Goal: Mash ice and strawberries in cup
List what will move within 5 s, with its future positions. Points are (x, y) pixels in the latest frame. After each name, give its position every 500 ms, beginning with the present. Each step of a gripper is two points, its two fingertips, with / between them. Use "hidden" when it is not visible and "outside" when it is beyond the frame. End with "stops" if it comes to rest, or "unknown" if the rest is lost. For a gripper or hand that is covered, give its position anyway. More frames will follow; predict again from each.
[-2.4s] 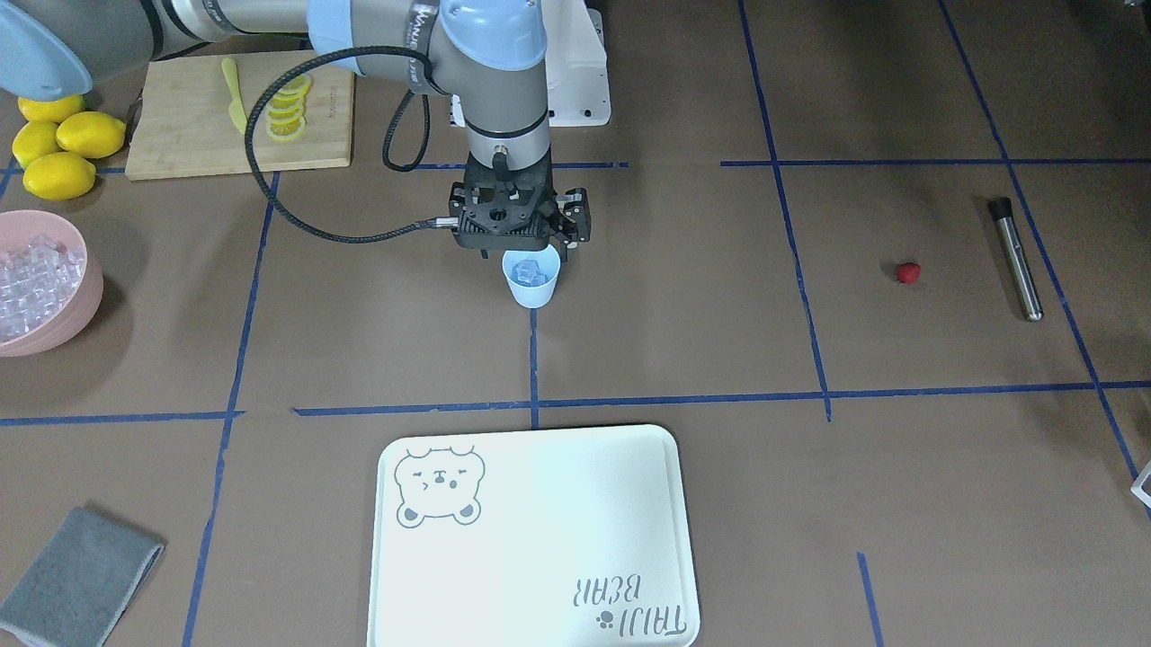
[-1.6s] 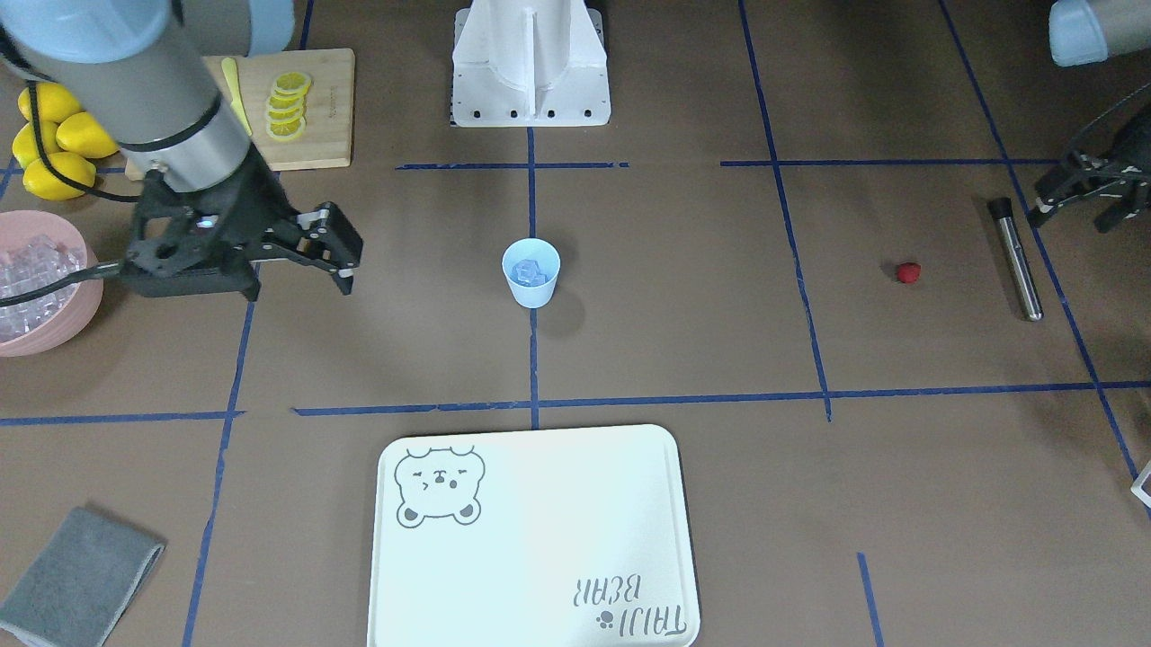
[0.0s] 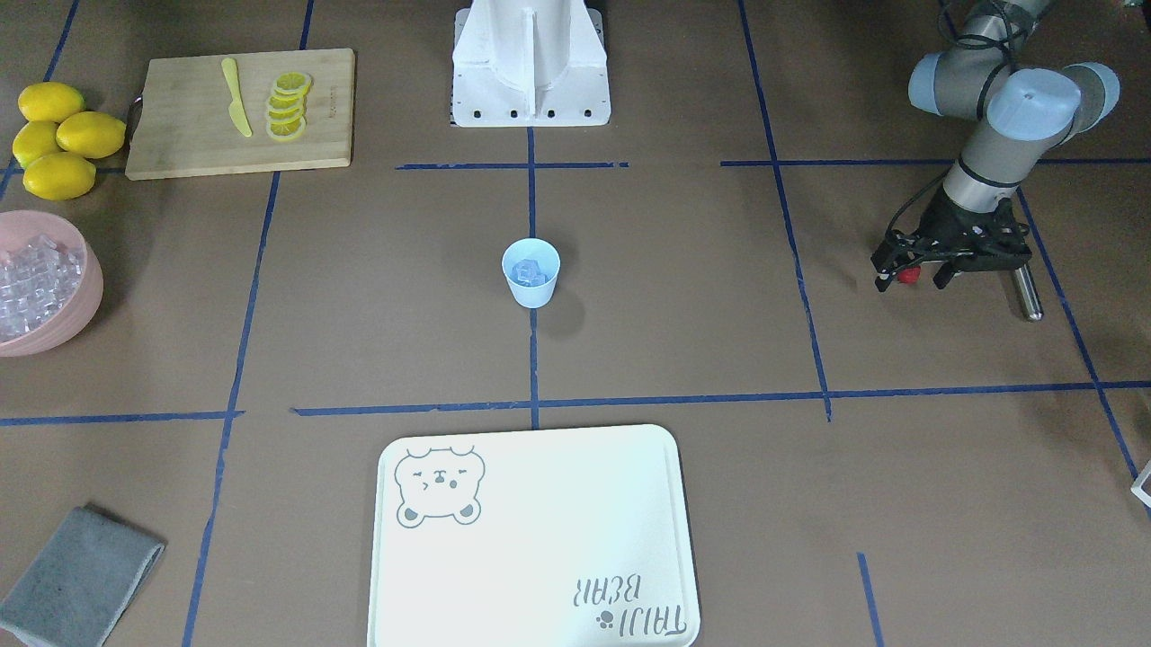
red strawberry: (908, 273) (908, 273) (908, 273) (908, 273) (908, 273) (888, 256) (861, 233) (765, 218) (669, 223) (580, 237) (547, 244)
robot's left gripper: (933, 288)/(879, 290) (937, 284)/(883, 287) (940, 278)/(886, 281) (934, 276)/(884, 279) (924, 279)/(886, 281) (907, 273)/(889, 273) (873, 239)/(854, 240) (779, 229)/(757, 232) (644, 219)/(622, 221) (570, 245)/(548, 247) (549, 253)/(527, 255)

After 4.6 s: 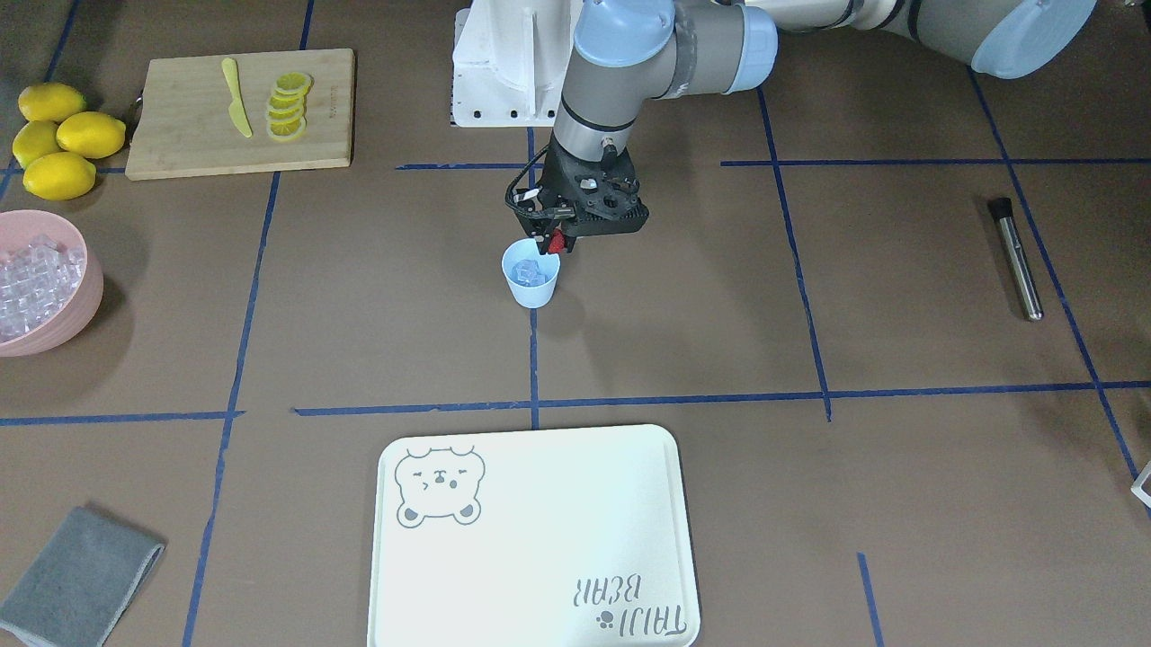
red strawberry: (554, 241) (544, 246) (540, 256) (541, 270) stops
robot's left gripper: (561, 250)/(539, 252) (548, 254)/(526, 255) (547, 253)/(525, 255) (552, 251)/(509, 252) (563, 247)/(498, 248) (581, 259)/(515, 259) (693, 275)/(625, 275) (867, 282)/(797, 279) (1046, 276)/(975, 273) (1086, 287)/(1022, 284) (1088, 297)/(1032, 299)

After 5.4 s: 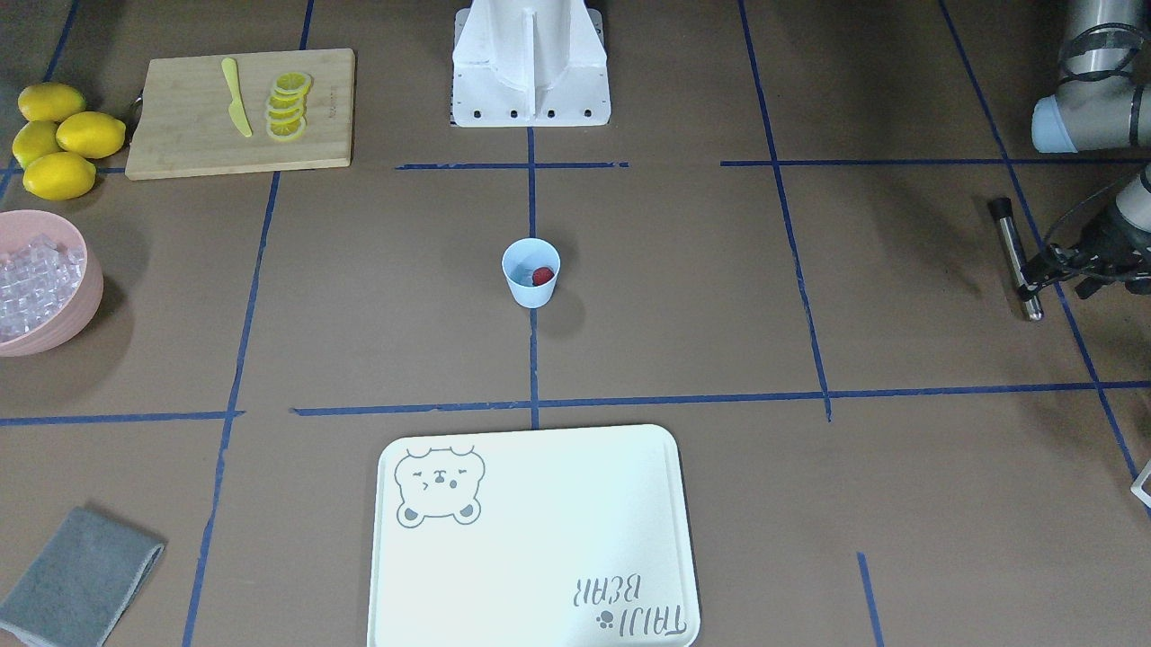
steel muddler with black tip: (1016, 259) (1016, 259) (1016, 259) (1016, 259) (1013, 258) (1012, 257) (1013, 256) (953, 253) (833, 248) (714, 243) (654, 227)
robot's left gripper: (1076, 297)/(1022, 299) (1059, 292)/(1006, 293) (1051, 287)/(998, 288) (1043, 287)/(991, 287) (1026, 291)/(1002, 291) (1025, 284)/(1008, 283) (1029, 279)/(1008, 273) (1016, 295)/(988, 285) (937, 292)/(907, 279) (729, 265)/(704, 249) (631, 241)/(608, 225)

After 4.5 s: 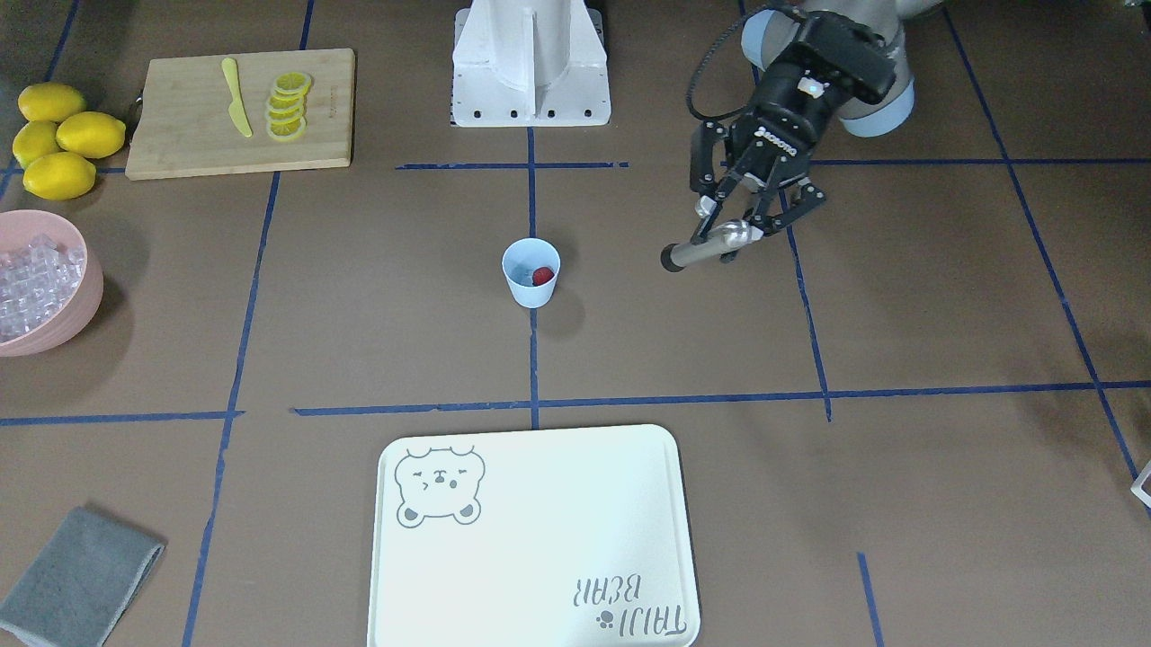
steel muddler with black tip: (712, 243) (653, 226) (594, 210) (564, 217) (540, 225) (534, 241) (531, 247) (528, 249) (525, 243) (522, 232) (563, 234)
robot's left gripper: (726, 264)/(701, 249) (630, 241)/(608, 225) (604, 221)/(580, 206) (566, 218)/(543, 205) (543, 233)/(520, 221) (536, 249)/(514, 237) (531, 258)/(510, 246) (529, 257)/(508, 247) (528, 256)/(507, 245) (523, 240)/(502, 227) (538, 215)/(515, 199)

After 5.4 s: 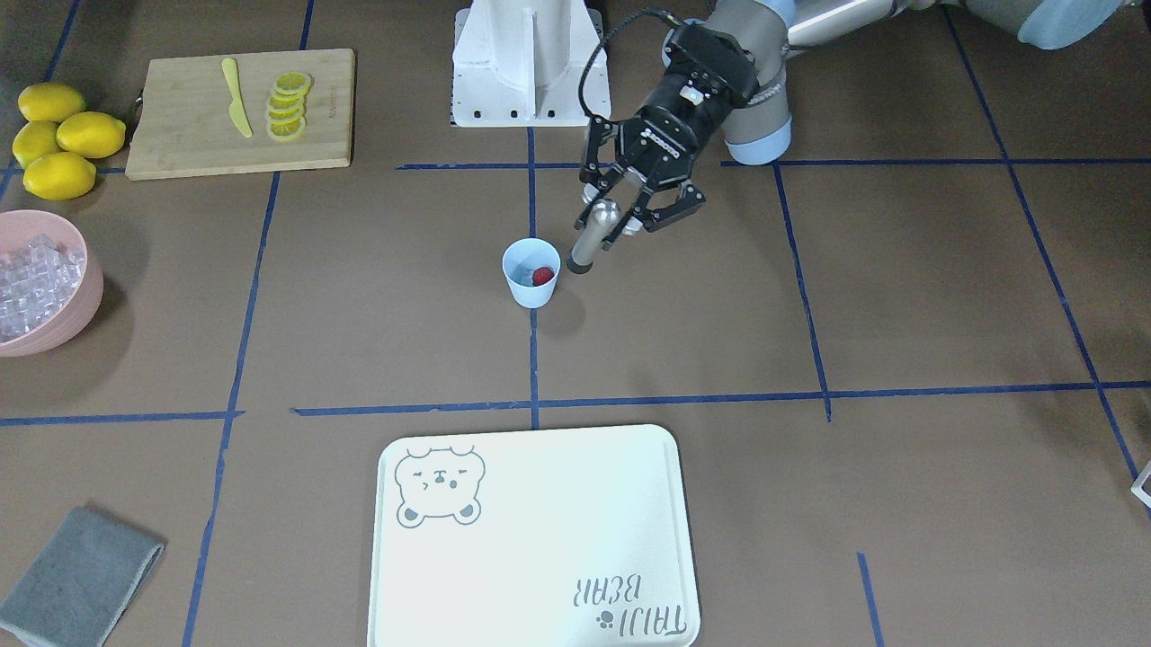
steel muddler with black tip: (593, 235) (704, 281) (815, 326) (916, 307) (979, 283) (1020, 269) (1034, 269) (1045, 269) (1039, 276) (1029, 282) (1029, 282)
robot's left gripper: (602, 250)/(579, 232) (721, 330)/(700, 315) (833, 378)/(815, 373) (939, 347)/(924, 349) (1005, 313)/(989, 313) (1033, 304)/(1015, 304) (1055, 300)/(1036, 300) (1063, 302)/(1043, 303) (1070, 302)/(1039, 303) (1088, 298)/(1026, 300) (1137, 284)/(1071, 279)

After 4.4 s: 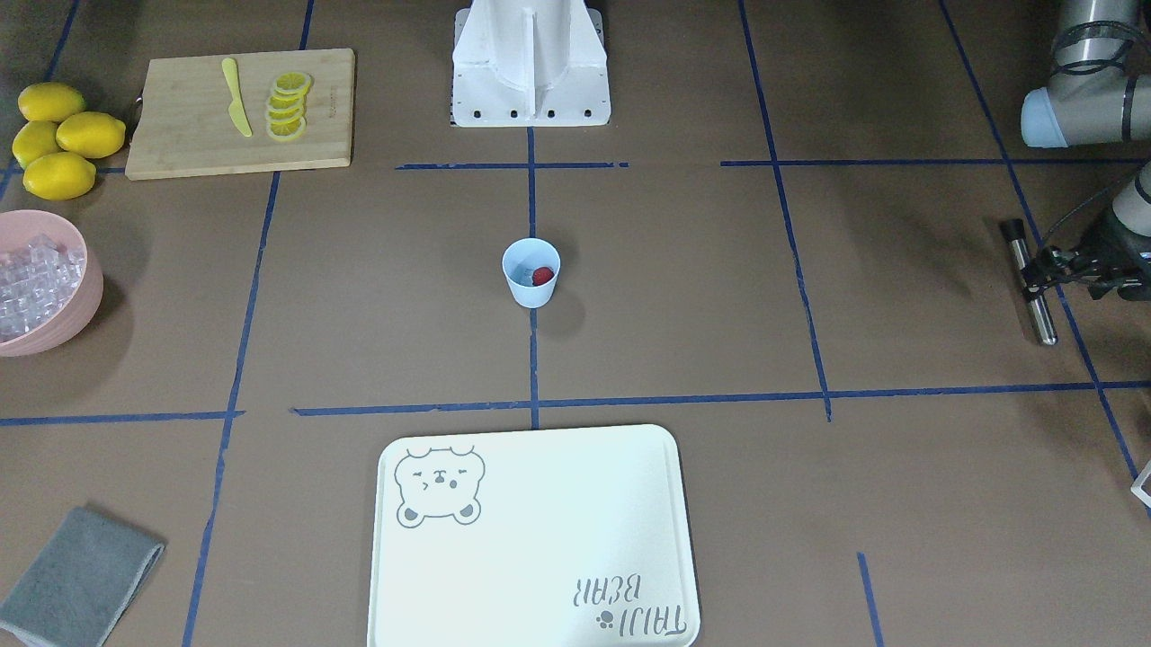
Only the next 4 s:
robot's left gripper: (1088, 297)/(1027, 300) (1117, 291)/(1053, 288) outside/(1125, 242) outside outside outside stops

